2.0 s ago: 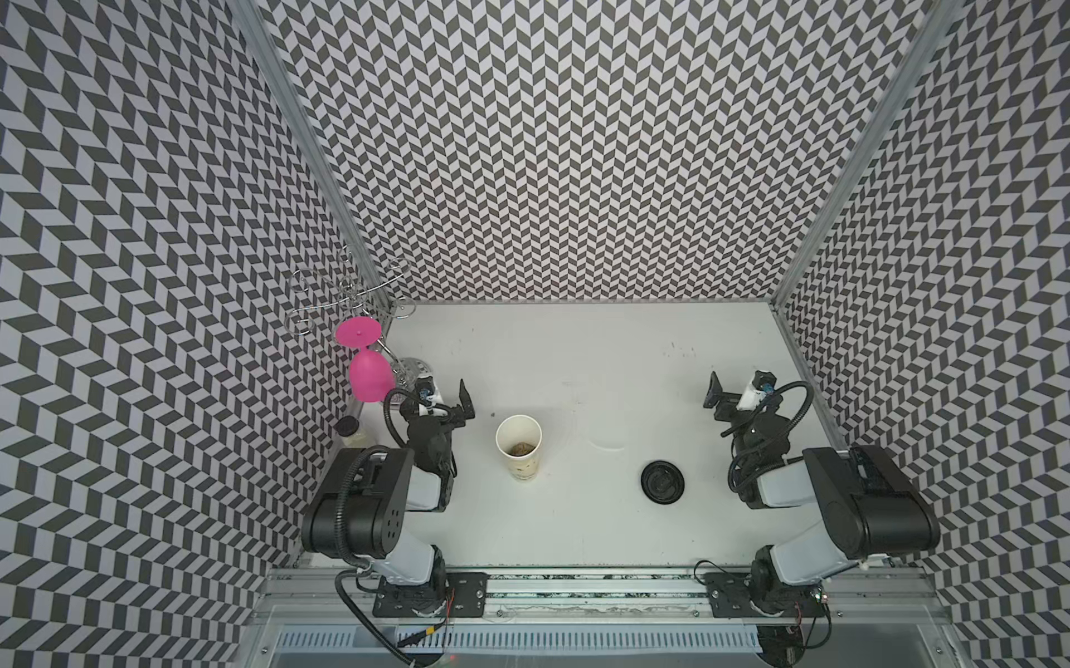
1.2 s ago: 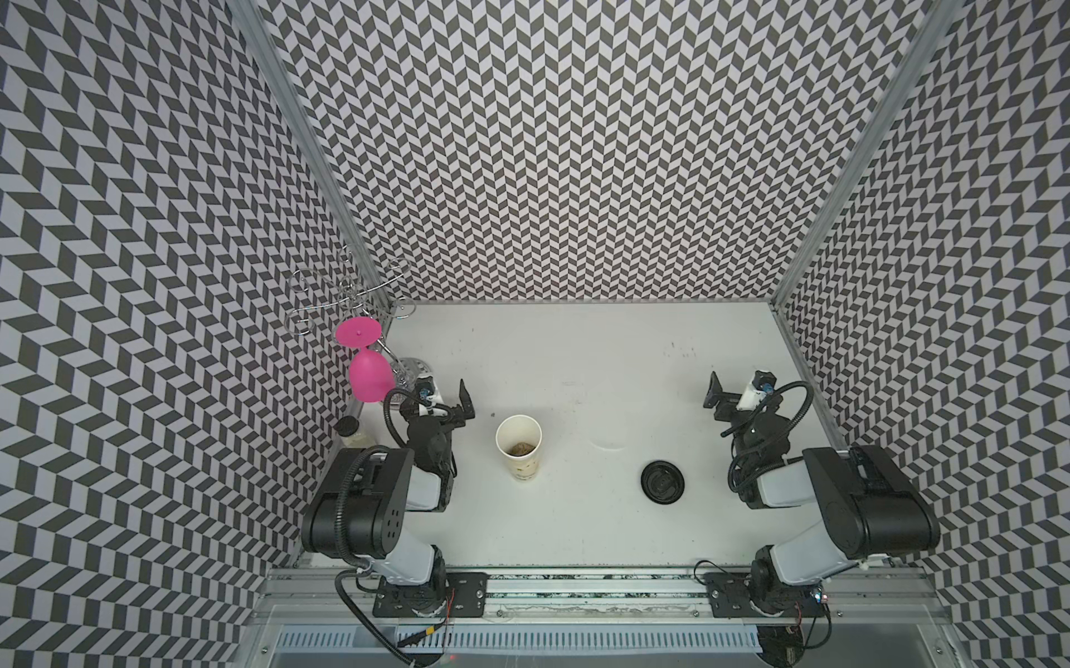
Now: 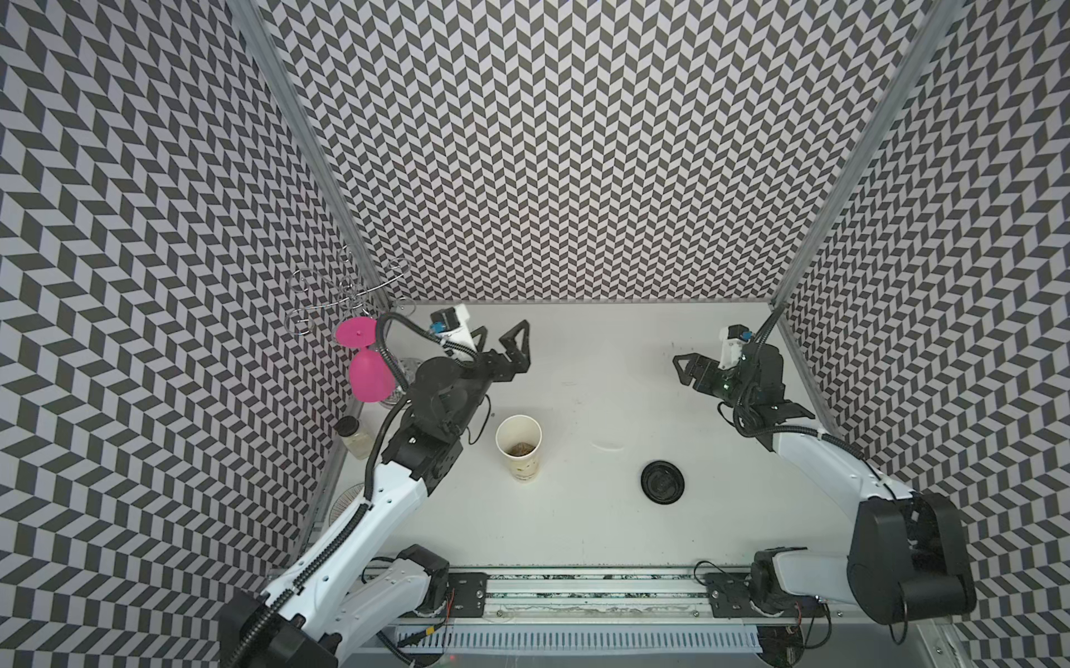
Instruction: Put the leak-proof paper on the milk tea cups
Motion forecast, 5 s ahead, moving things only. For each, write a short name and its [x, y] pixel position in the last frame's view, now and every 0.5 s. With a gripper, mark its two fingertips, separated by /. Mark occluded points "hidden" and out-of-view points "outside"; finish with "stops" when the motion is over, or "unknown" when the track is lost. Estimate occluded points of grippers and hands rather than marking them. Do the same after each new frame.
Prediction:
robot's left gripper: [483, 328]/[522, 322] [589, 356]/[630, 354] [583, 389]/[616, 387] [572, 415]/[598, 412] [577, 420]/[599, 417] [583, 422]/[603, 418] stops
robot's right gripper: [675, 358]/[701, 367] [667, 381]/[692, 395] [655, 401]/[678, 414] [635, 418]/[654, 430] [633, 423]/[649, 434] [615, 418]/[629, 427] [609, 417]/[621, 427] [619, 411]/[635, 420] [622, 417]/[641, 426] [601, 416]/[615, 425] [611, 425]/[617, 430]

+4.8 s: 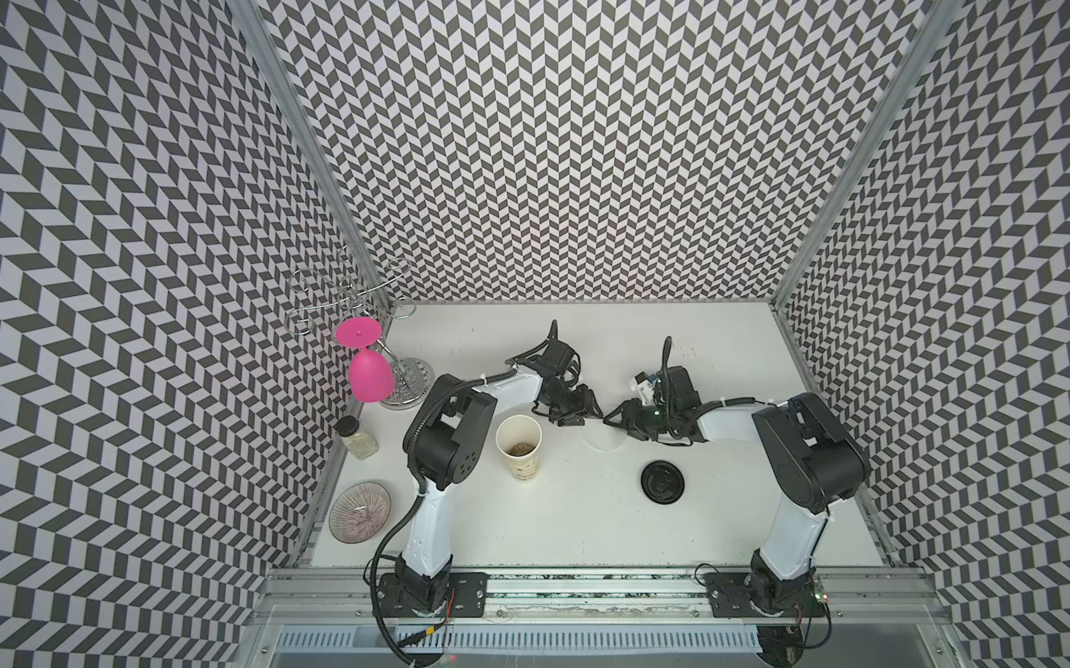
translucent round leak-proof paper: [605, 431] [605, 432] [610, 426] [618, 411] [621, 400] [623, 396] [626, 395] [632, 394] [610, 394] [554, 438] [542, 442]
paper milk tea cup: [520, 446] [520, 446] [520, 446] [520, 446] [520, 446] [520, 446] [528, 446] [549, 447] stops
robot's left gripper: [585, 422]/[603, 416] [586, 422]/[603, 416] [582, 412]/[609, 404] [552, 345]/[583, 335] [460, 414]/[484, 398] [481, 471]/[492, 463] [507, 471]/[517, 464] [526, 470]/[536, 464] [497, 440]/[510, 430] [477, 423]/[495, 408] [478, 422]/[497, 404]
robot's right gripper: [603, 421]/[613, 427] [618, 429]/[620, 431] [620, 426]/[620, 427] [625, 409]/[626, 410] [629, 393]/[630, 394] [631, 395]/[632, 395] [632, 395]/[632, 396] [639, 394]/[639, 394] [616, 393]/[617, 393] [566, 433]/[567, 433] [554, 436]/[555, 436]

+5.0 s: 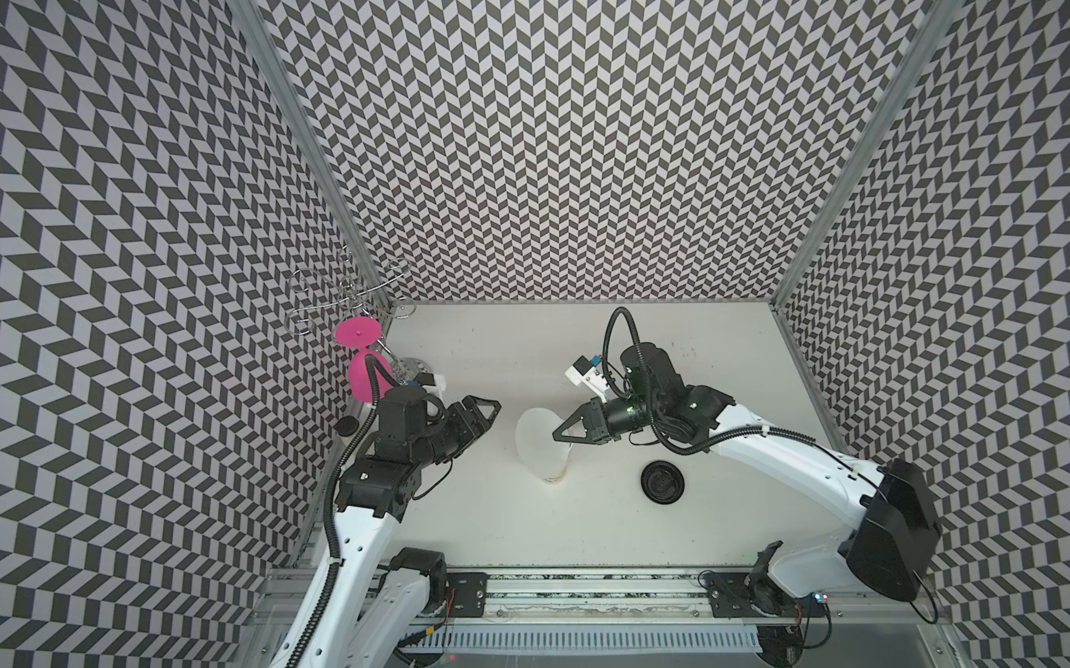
robot's left gripper: [479, 423]/[499, 405] [497, 433]/[514, 415] [507, 435]/[523, 419] [508, 434]/[524, 419] [508, 433]/[524, 419] [508, 433]/[524, 419] [508, 433]/[524, 419] [508, 433]/[524, 420] [507, 438]/[522, 427] [514, 438]/[526, 430] [517, 438]/[528, 430]
robot's right gripper: [554, 436]/[555, 436] [563, 425]/[564, 425] [568, 426]/[569, 426] [568, 429]/[575, 429] [567, 423]/[581, 422] [565, 405]/[578, 403] [563, 413]/[575, 412] [559, 419]/[572, 417] [566, 410]/[580, 408] stops

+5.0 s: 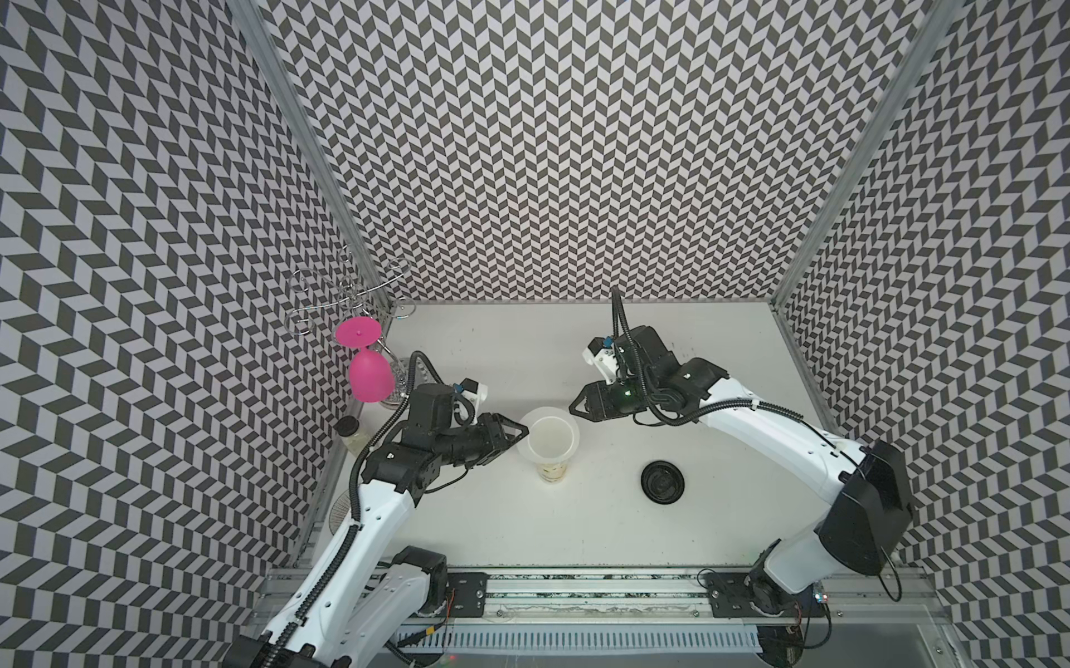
black cup lid: [662, 483] [662, 483] [662, 483] [662, 483] [662, 483] [662, 483] [661, 480] [661, 473] [659, 439] [646, 398] [633, 387]
robot's left gripper: [517, 438]/[527, 430] [517, 438]/[529, 430] [491, 420]/[507, 409] [481, 362]/[499, 355] [538, 346]/[559, 346] [537, 343]/[557, 344] [536, 342]/[557, 342] [540, 342]/[561, 343] [570, 351]/[591, 352] [611, 369]/[642, 369] [609, 373]/[630, 372]
robot's right gripper: [570, 409]/[585, 407] [571, 411]/[586, 409] [623, 398]/[639, 399] [684, 455]/[701, 462] [674, 480]/[690, 487] [672, 486]/[684, 491] [671, 486]/[679, 489] [674, 486]/[679, 488] [669, 450]/[673, 451] [658, 399]/[661, 401] [640, 395]/[643, 397]

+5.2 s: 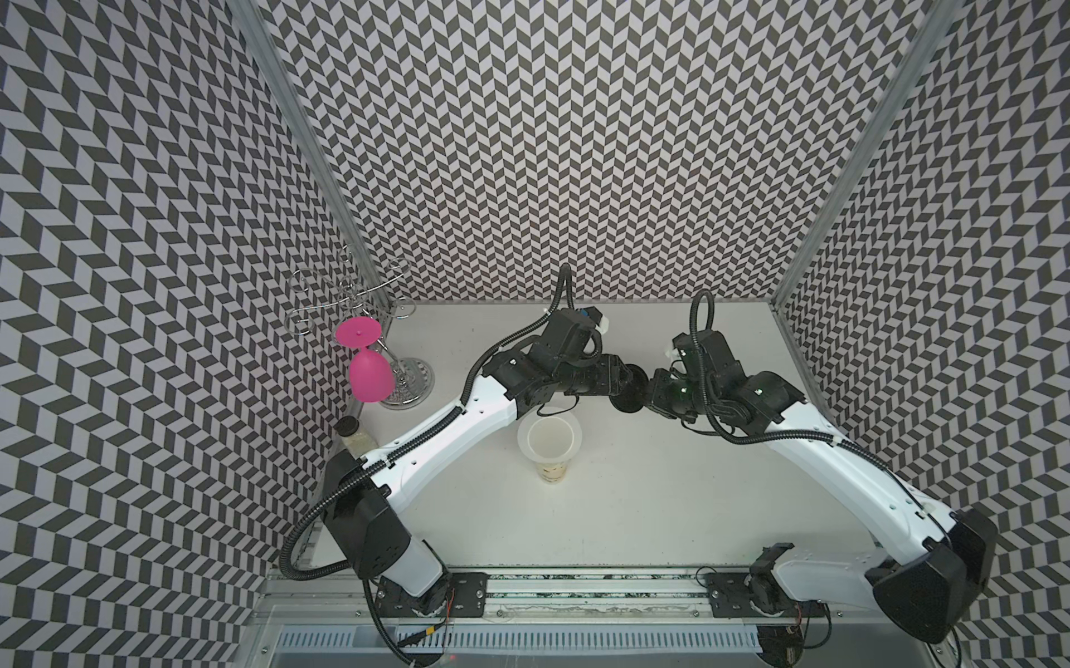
black cup lid: [629, 387] [624, 388] [622, 384] [620, 383] [610, 378] [605, 379] [600, 382] [594, 386] stops
robot's left gripper: [612, 376]/[631, 375] [615, 380]/[630, 379] [614, 390]/[628, 387] [618, 386]/[626, 385] [614, 382]/[621, 380] [605, 383]/[610, 379] [602, 387]/[608, 383] [595, 390]/[602, 387] stops
robot's right gripper: [636, 396]/[640, 397] [632, 396]/[635, 398] [630, 392]/[633, 394] [629, 389]/[633, 391] [642, 374]/[657, 378] [621, 416]/[631, 394] [607, 417]/[610, 400] [600, 414]/[601, 403] [599, 421]/[600, 410] [595, 421]/[595, 409] [591, 417]/[591, 409]

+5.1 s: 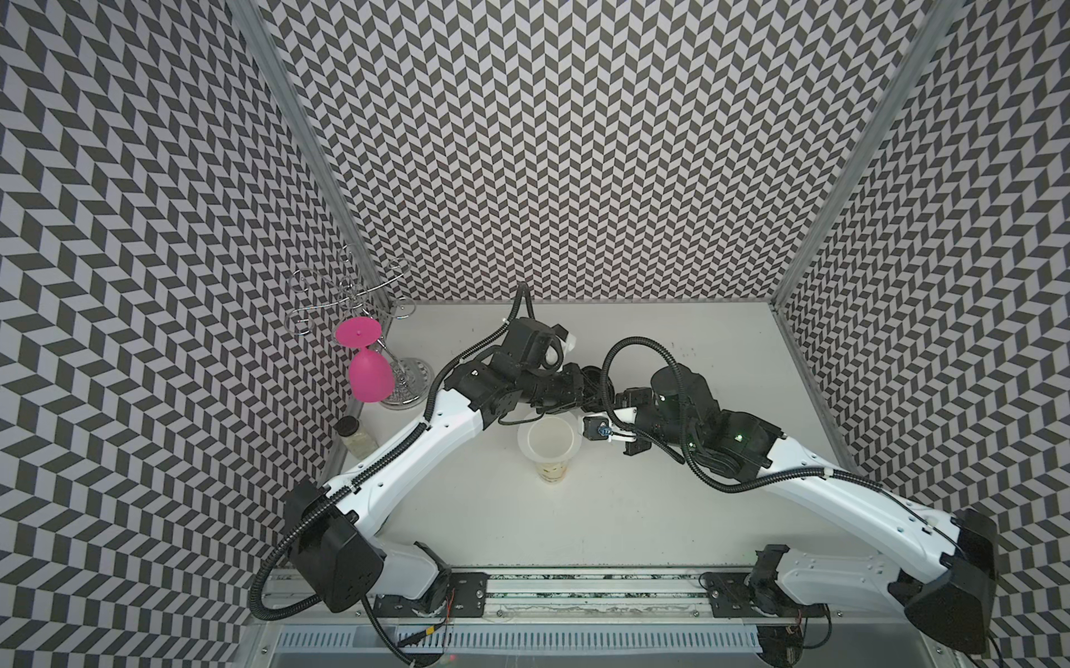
black cup lid: [592, 389] [600, 386] [615, 381] [606, 390] [597, 397] [588, 404] [586, 404] [581, 402] [573, 403] [565, 407] [558, 423]
robot's left gripper: [594, 395]/[601, 393] [572, 372]/[600, 363] [494, 335]/[532, 368] [562, 376]/[579, 438] [579, 381]/[595, 442] [579, 379]/[595, 436] [581, 383]/[595, 431] [577, 384]/[590, 427] [551, 367]/[570, 404] [547, 394]/[574, 414] [541, 418]/[571, 429]
robot's right gripper: [591, 416]/[591, 410] [595, 414]/[595, 410] [613, 411]/[613, 407] [607, 427]/[606, 424] [600, 427]/[597, 423] [596, 433]/[593, 428] [593, 432]/[590, 427] [602, 439]/[585, 401] [634, 378]/[649, 350] [635, 372]/[659, 357] [634, 382]/[657, 369]

